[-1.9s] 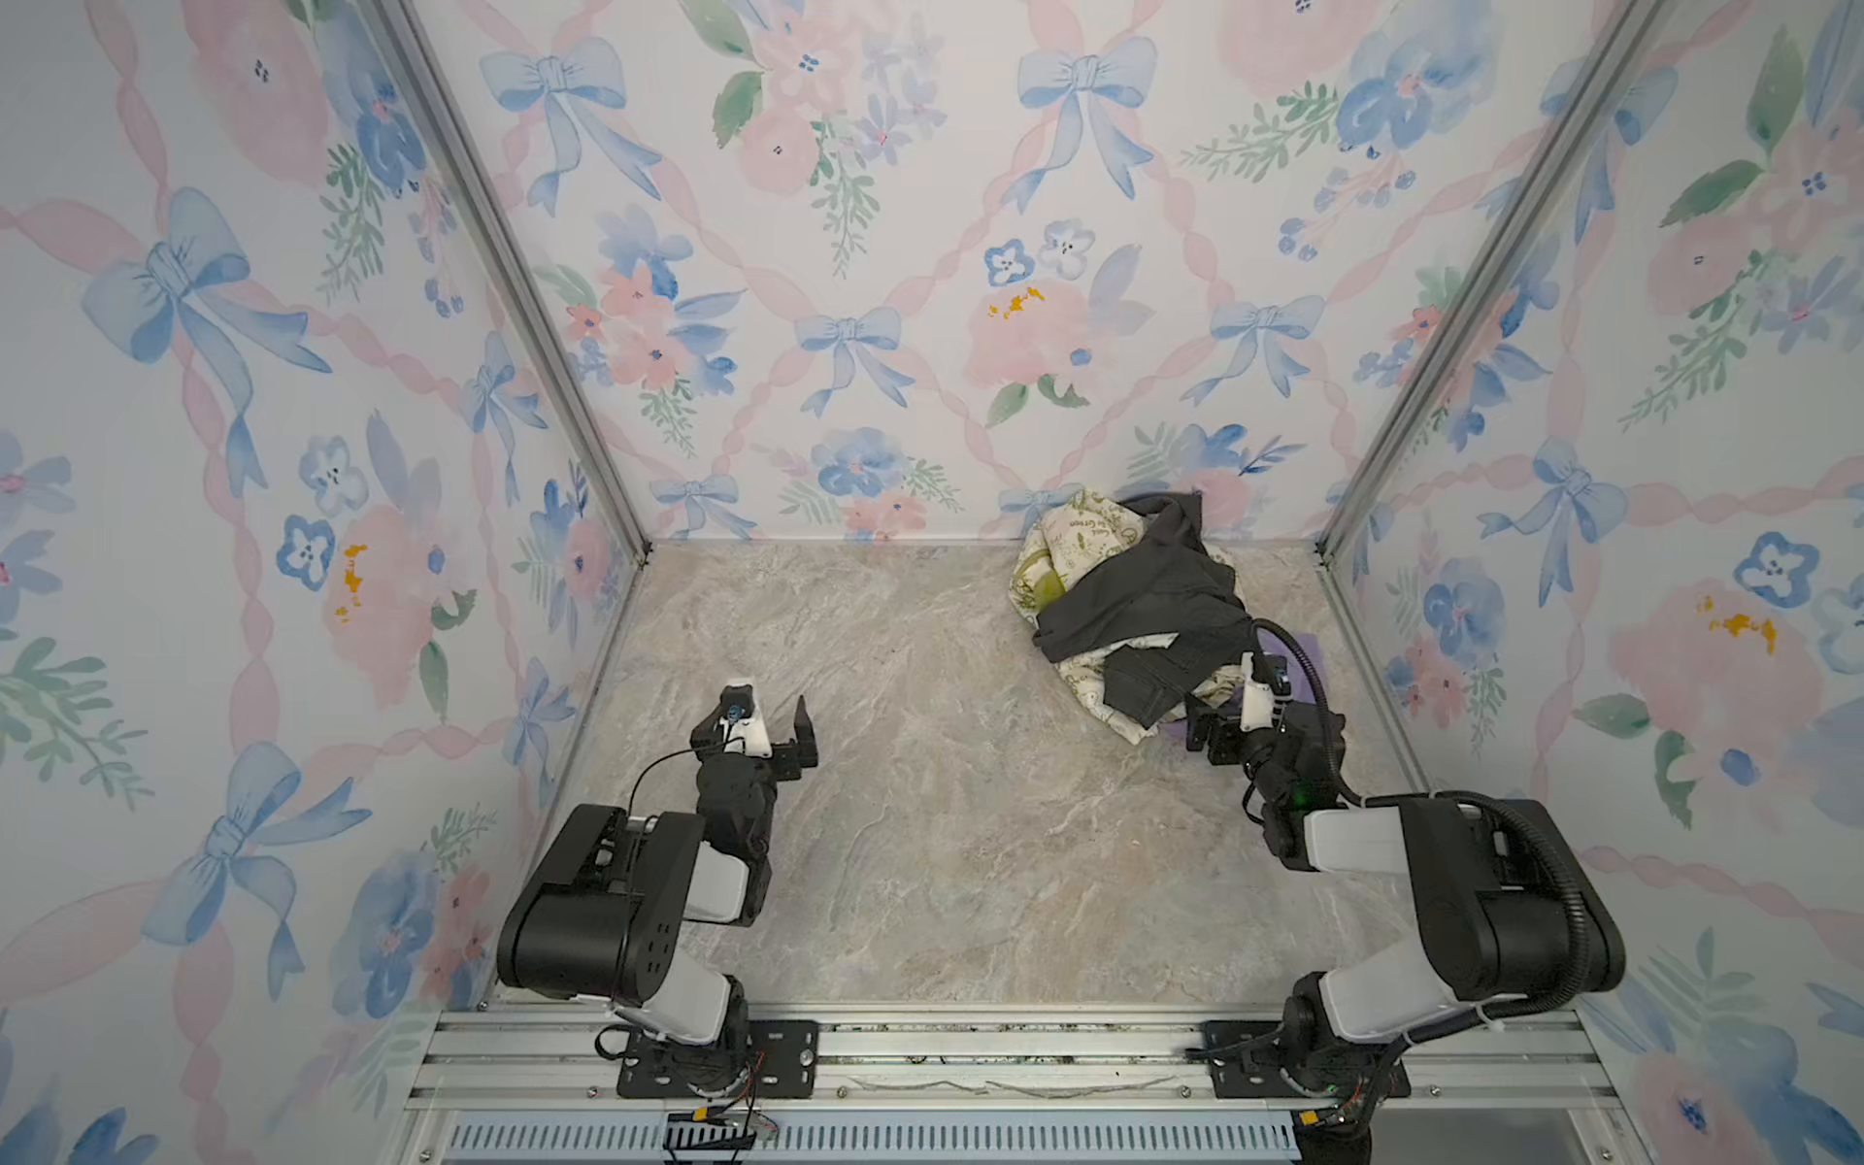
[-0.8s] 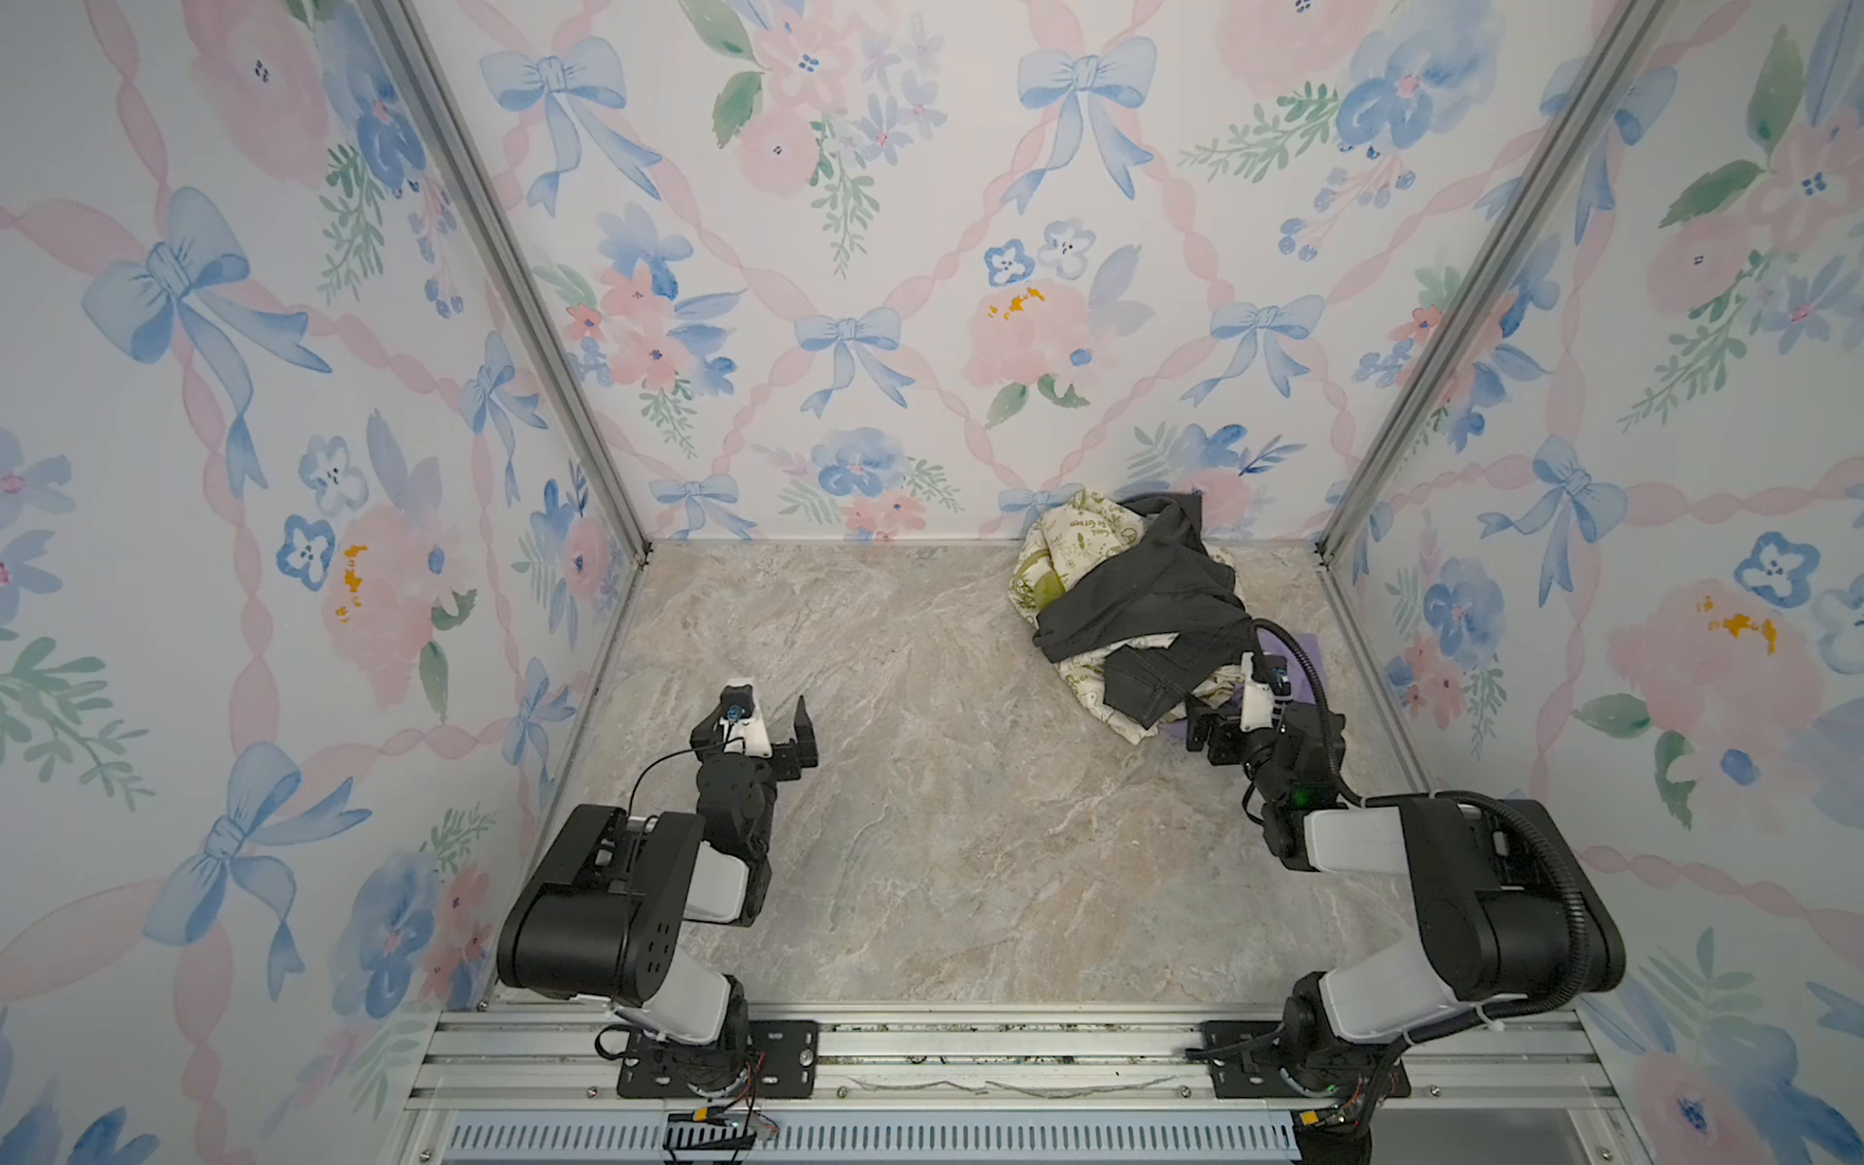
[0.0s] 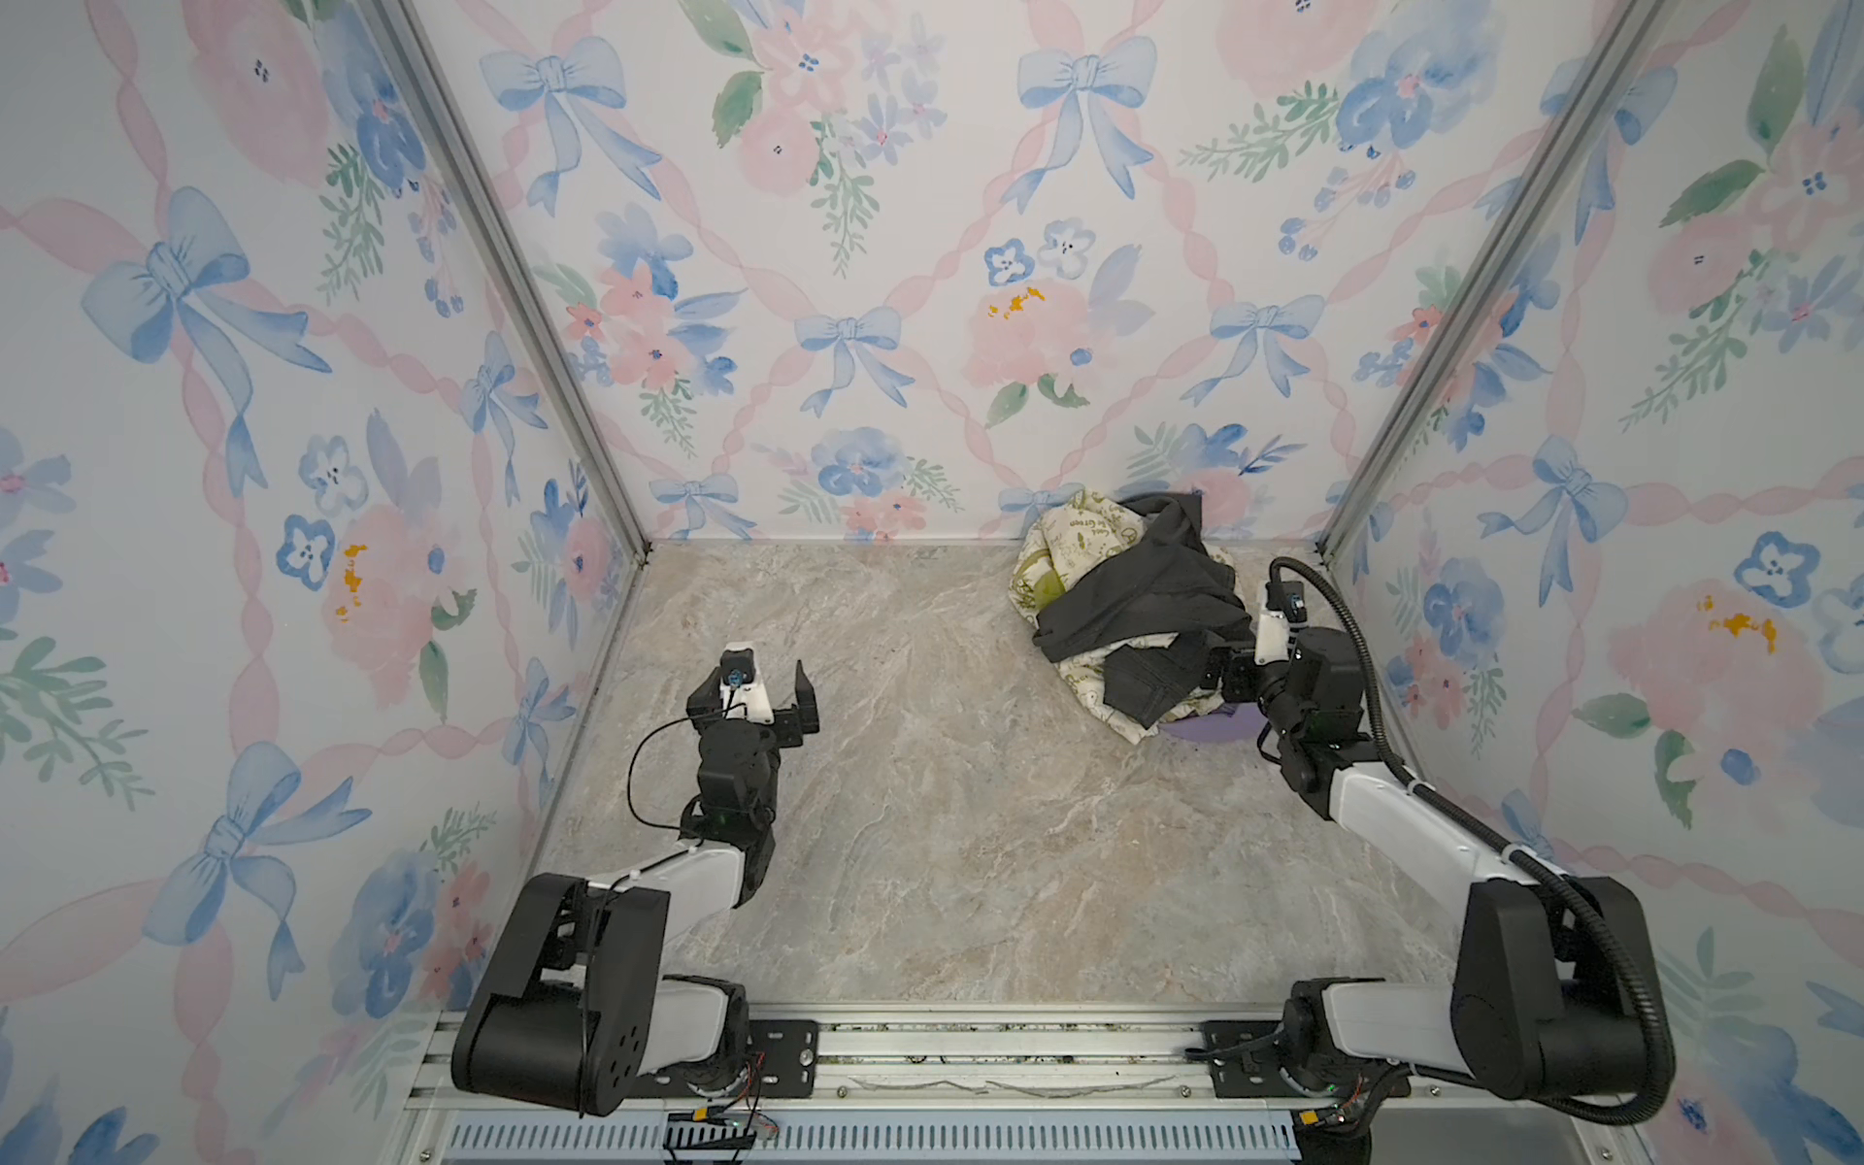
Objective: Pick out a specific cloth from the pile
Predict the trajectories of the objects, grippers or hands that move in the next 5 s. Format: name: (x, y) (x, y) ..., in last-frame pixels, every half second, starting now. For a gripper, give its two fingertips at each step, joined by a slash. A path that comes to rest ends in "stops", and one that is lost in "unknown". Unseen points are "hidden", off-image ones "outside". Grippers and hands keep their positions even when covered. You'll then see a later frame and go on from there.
purple cloth: (1232, 679) (1232, 679) (1232, 679) (1232, 679) (1232, 679) (1232, 679) (1243, 680) (1282, 693) (1292, 685) (1249, 654) (1135, 656)
robot's left gripper: (723, 667)/(797, 662) (731, 631)/(807, 630) (739, 654)/(812, 651) (751, 655)/(825, 658) (771, 661)/(841, 668) (776, 656)/(845, 665) (776, 651)/(845, 661) (779, 626)/(849, 638) (783, 630)/(851, 637) (791, 636)/(857, 642) (803, 639)/(868, 646)
robot's right gripper: (1202, 635)/(1276, 631) (1261, 569)/(1351, 567) (1295, 620)/(1383, 633) (1265, 644)/(1337, 678) (1265, 682)/(1290, 714) (1247, 703)/(1252, 711) (1269, 671)/(1270, 673) (1304, 605)/(1304, 606) (1329, 576)/(1330, 577) (1298, 505)/(1300, 506) (1139, 478)/(1141, 478)

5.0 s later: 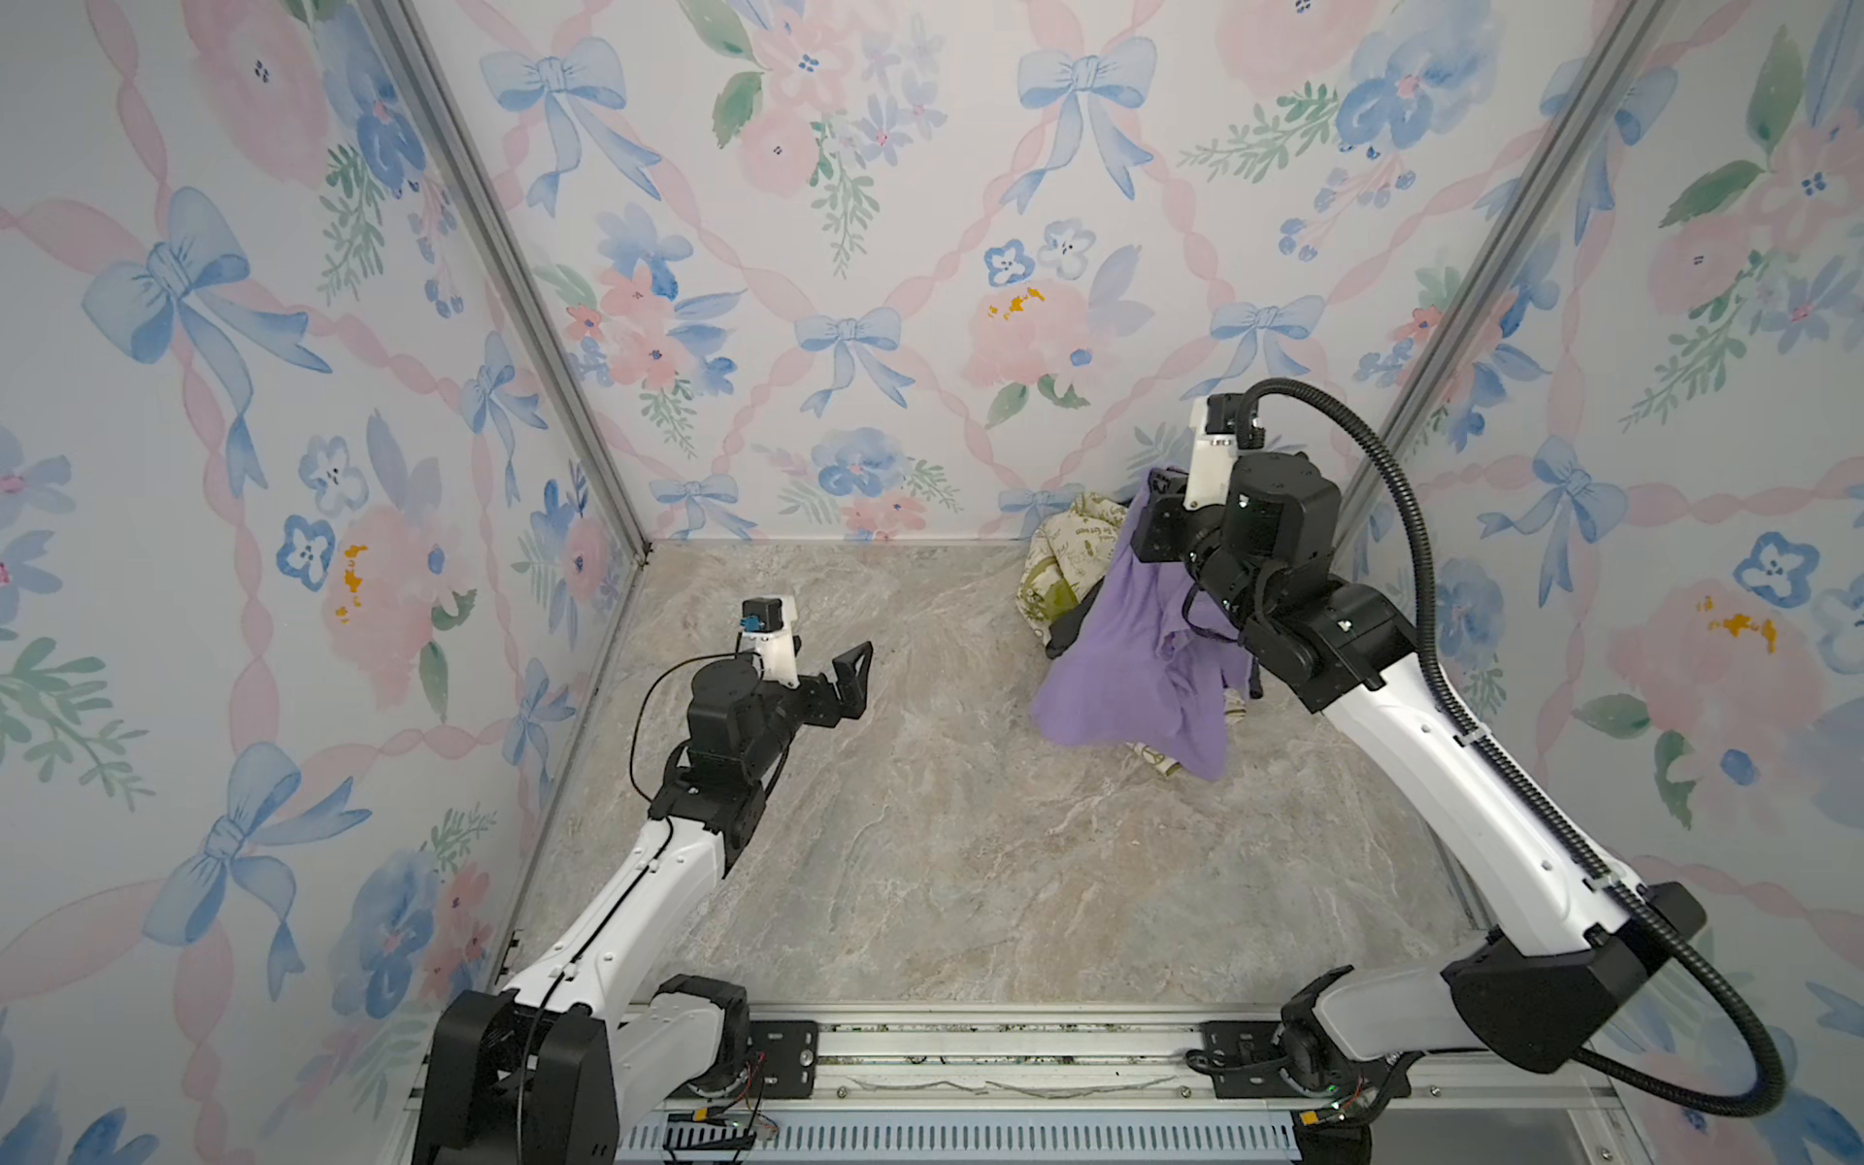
purple cloth: (1145, 655) (997, 672) (970, 716) (973, 719) (975, 719) (976, 706) (938, 661) (854, 615) (801, 609) (798, 678) (792, 679)
robot's left gripper: (803, 639)/(868, 645) (820, 636)/(883, 646) (873, 650)/(929, 663) (940, 662)/(983, 669) (964, 668)/(973, 669) (951, 617)/(951, 617) (907, 555)/(907, 555) (802, 484)/(802, 484) (744, 470)/(744, 470) (752, 606)/(752, 606) (736, 627)/(784, 598)
robot's right gripper: (1152, 475)/(1154, 474) (991, 563)/(1004, 558) (979, 607)/(1029, 581) (1020, 584)/(1077, 564) (1036, 586)/(1095, 568) (1047, 579)/(1106, 563) (1055, 576)/(1114, 561) (1045, 578)/(1113, 560) stops

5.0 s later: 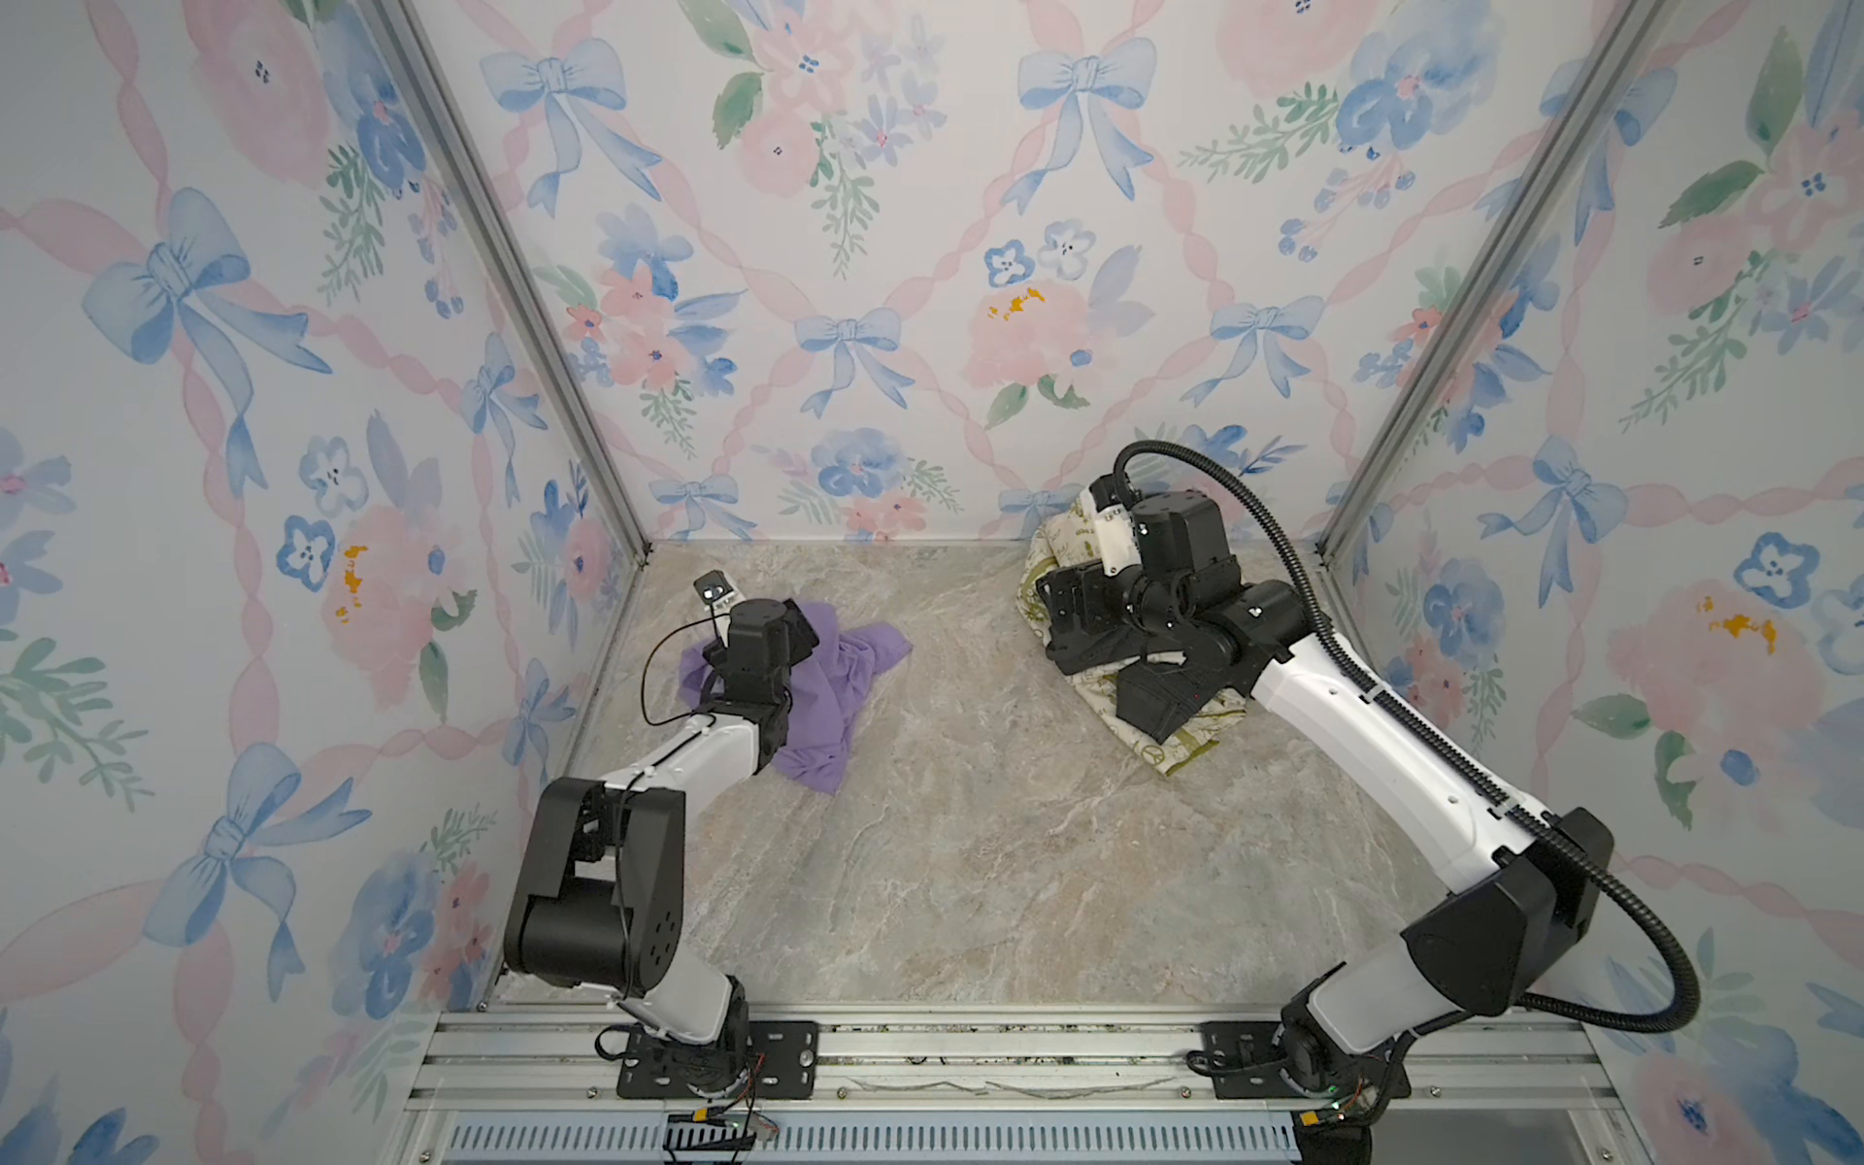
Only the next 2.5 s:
robot's left gripper: (736, 627)/(784, 598) (710, 645)/(779, 617) (698, 691)/(768, 668) (702, 676)/(775, 660) (699, 704)/(769, 691) (726, 702)/(796, 698)
robot's right gripper: (1040, 584)/(1111, 563) (1095, 595)/(1168, 585) (1185, 688)/(1259, 688) stops

